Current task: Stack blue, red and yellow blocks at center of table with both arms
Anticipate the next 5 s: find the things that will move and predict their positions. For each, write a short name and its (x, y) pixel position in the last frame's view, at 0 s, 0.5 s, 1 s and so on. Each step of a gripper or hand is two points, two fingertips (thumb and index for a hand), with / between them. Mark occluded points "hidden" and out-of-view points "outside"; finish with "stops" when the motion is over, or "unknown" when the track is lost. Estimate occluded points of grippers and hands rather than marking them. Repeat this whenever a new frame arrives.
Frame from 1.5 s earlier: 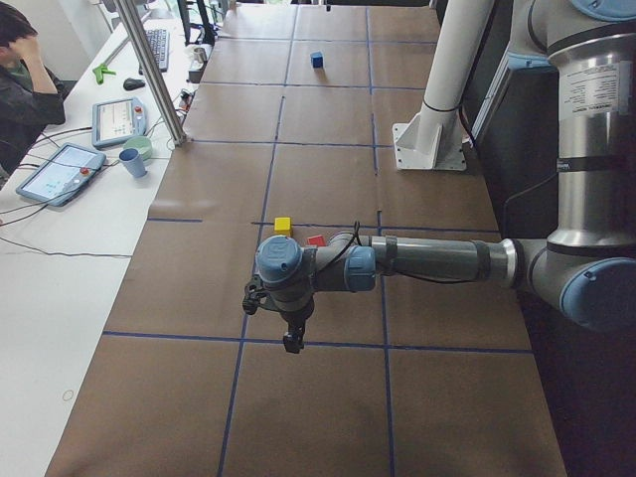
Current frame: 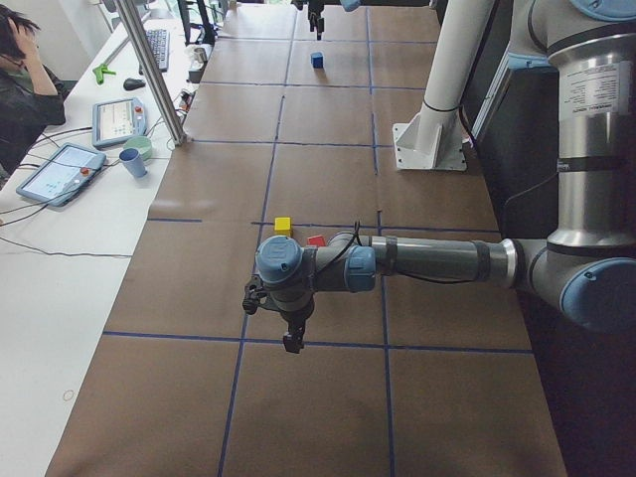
blue block: (317, 60) (317, 60) (317, 60) (315, 60) (313, 66) (311, 94) (309, 122) (309, 137) stops
hand on the left: (14, 36)/(10, 21) (46, 53)/(46, 45) (77, 71)/(82, 68) (89, 75)/(96, 77) (87, 72)/(97, 77) (87, 72)/(96, 77) (86, 72)/(96, 77) (86, 73)/(97, 77) (88, 74)/(100, 77) stops
robot's right gripper: (320, 43)/(313, 35) (318, 58)/(313, 49) (319, 64)/(314, 55) (319, 65)/(316, 60) (313, 69)/(310, 64) (307, 98)/(307, 92) (308, 131)/(309, 123) (311, 144)/(313, 136) (313, 145)/(314, 137) (312, 145)/(313, 132) (298, 128)/(300, 116)

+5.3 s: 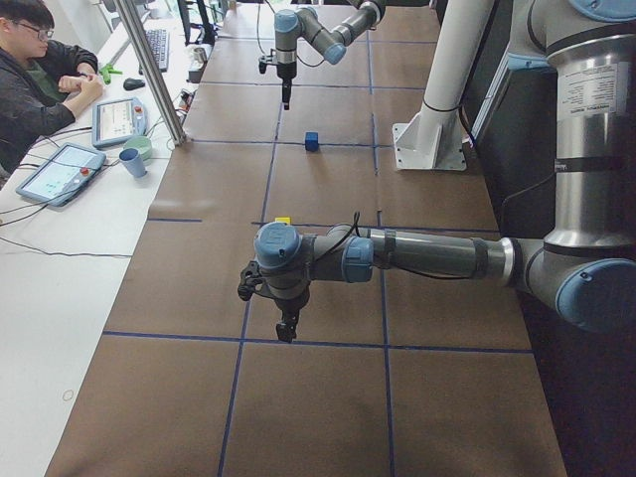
hand on the left: (89, 79)/(98, 79) (88, 79)/(97, 80) (87, 76)/(96, 78) (85, 71)/(96, 74) (84, 69)/(95, 73) (84, 69)/(95, 73) (83, 66)/(94, 70) (77, 56)/(87, 59) (72, 45)/(80, 49) (70, 40)/(78, 43) (73, 40)/(82, 44)
hand on the right: (84, 71)/(90, 76) (83, 71)/(90, 76) (83, 70)/(90, 75) (83, 68)/(92, 73) (84, 68)/(93, 71) (84, 68)/(93, 71) (82, 64)/(91, 66) (74, 47)/(79, 46) (67, 31)/(67, 26) (67, 19)/(67, 12) (76, 14)/(79, 8)
robot's left gripper: (292, 335)/(303, 301) (262, 309)/(278, 278) (266, 277)/(280, 250) (292, 250)/(296, 225) (318, 243)/(312, 221) (326, 250)/(319, 229) (326, 254)/(321, 233) (326, 259)/(321, 238) (324, 257)/(321, 239) stops
robot's right gripper: (289, 110)/(290, 99) (284, 64)/(281, 55) (304, 23)/(296, 14) (322, 5)/outside (325, 5)/outside stops

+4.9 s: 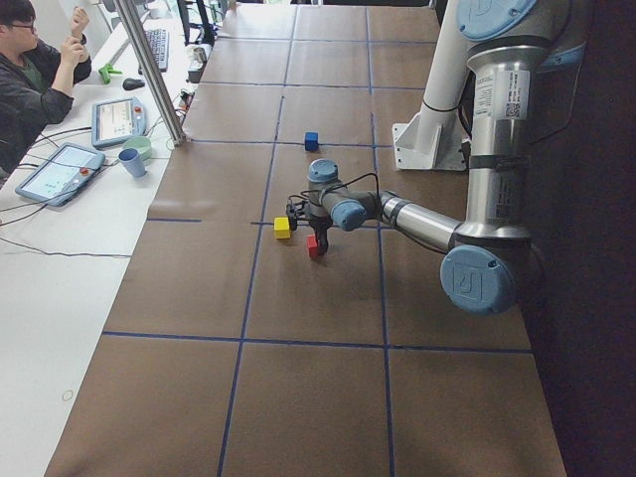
red block: (316, 245) (308, 213) (304, 182) (308, 151) (311, 128) stops
hand on the left: (73, 40)/(81, 44) (73, 41)/(82, 44) (74, 42)/(83, 45) (76, 44)/(85, 47) (73, 44)/(81, 46) (53, 42)/(59, 40) (33, 41)/(37, 34) (21, 40)/(23, 31) (16, 42)/(17, 31) (10, 43)/(10, 32) (22, 44)/(24, 33)
hand on the right: (75, 14)/(78, 8) (79, 16)/(84, 10) (81, 18)/(87, 12) (81, 17)/(87, 11) (78, 17)/(82, 11) (66, 18)/(66, 12) (54, 19)/(50, 13) (48, 22)/(42, 16) (47, 27)/(42, 22) (46, 33)/(41, 28) (45, 28)/(40, 22)
robot's left gripper: (321, 255)/(319, 241) (314, 232)/(313, 220) (309, 182)/(309, 171) (309, 143)/(309, 132) (316, 136)/(317, 127) (316, 136)/(317, 127) (315, 139)/(317, 130) (315, 139)/(317, 131) (314, 139)/(316, 127) (304, 131)/(305, 115) (290, 160)/(294, 142)

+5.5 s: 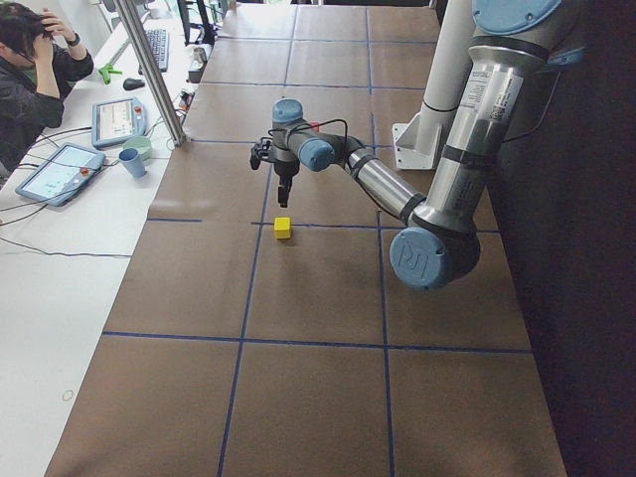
yellow block: (282, 228) (282, 228) (282, 228) (282, 228) (282, 225) (282, 217) (282, 208) (290, 159) (297, 128) (304, 123) (310, 118)
hand on the left: (37, 44)/(41, 35) (26, 44)/(32, 29) (15, 45)/(22, 24) (18, 45)/(24, 24) (19, 45)/(24, 25) (14, 45)/(18, 25) (9, 45)/(12, 26) stops
hand on the right: (45, 21)/(39, 14) (47, 28)/(41, 20) (49, 35)/(43, 27) (48, 35)/(42, 26) (46, 34)/(38, 25) (40, 30)/(29, 20) (34, 25)/(19, 16) stops
robot's left gripper: (285, 206)/(289, 186) (280, 232)/(285, 212) (277, 236)/(280, 216) (277, 237)/(280, 217) (277, 239)/(280, 218) (282, 238)/(284, 222) (283, 223)/(285, 212) (285, 168)/(286, 158) (304, 124)/(304, 114) (312, 121)/(312, 111) (313, 125)/(313, 116)

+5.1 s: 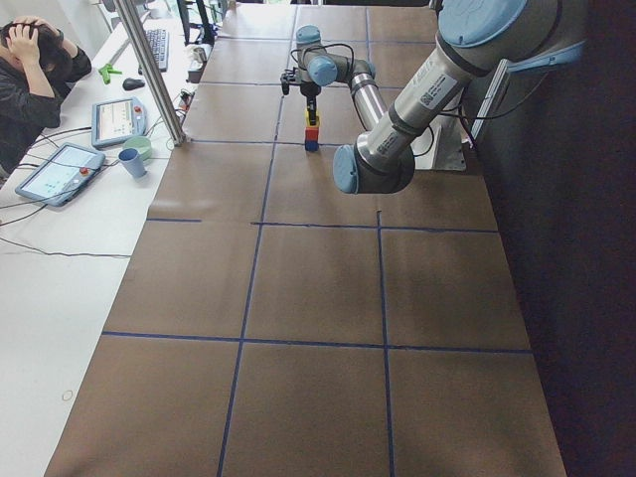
hand on the right: (34, 26)/(18, 18) (34, 26)/(18, 18) (34, 26)/(18, 18) outside outside (45, 27)/(37, 19) outside outside outside outside (23, 21)/(13, 16)
robot's left gripper: (313, 126)/(313, 117) (312, 125)/(312, 116) (312, 127)/(311, 118) (312, 127)/(311, 118) (312, 127)/(311, 114) (308, 124)/(307, 108) (297, 143)/(300, 126) (270, 199)/(281, 179) (257, 283)/(270, 255) (267, 332)/(275, 298) (284, 355)/(289, 319)

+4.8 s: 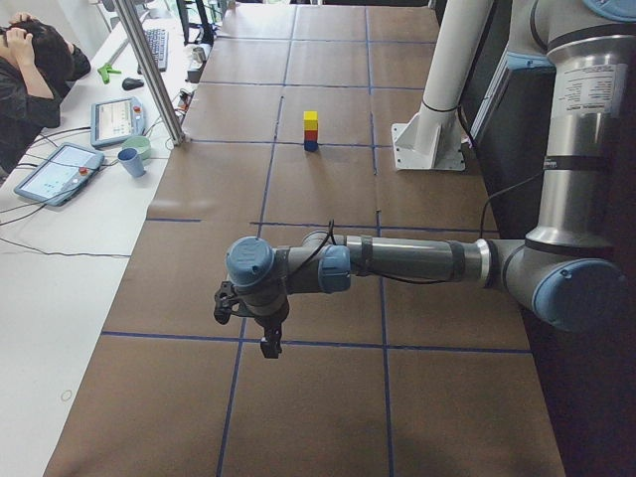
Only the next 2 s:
robot's left gripper: (278, 349)/(284, 313) (283, 354)/(288, 317) (290, 356)/(294, 319) (301, 362)/(305, 325) (303, 363)/(306, 326)

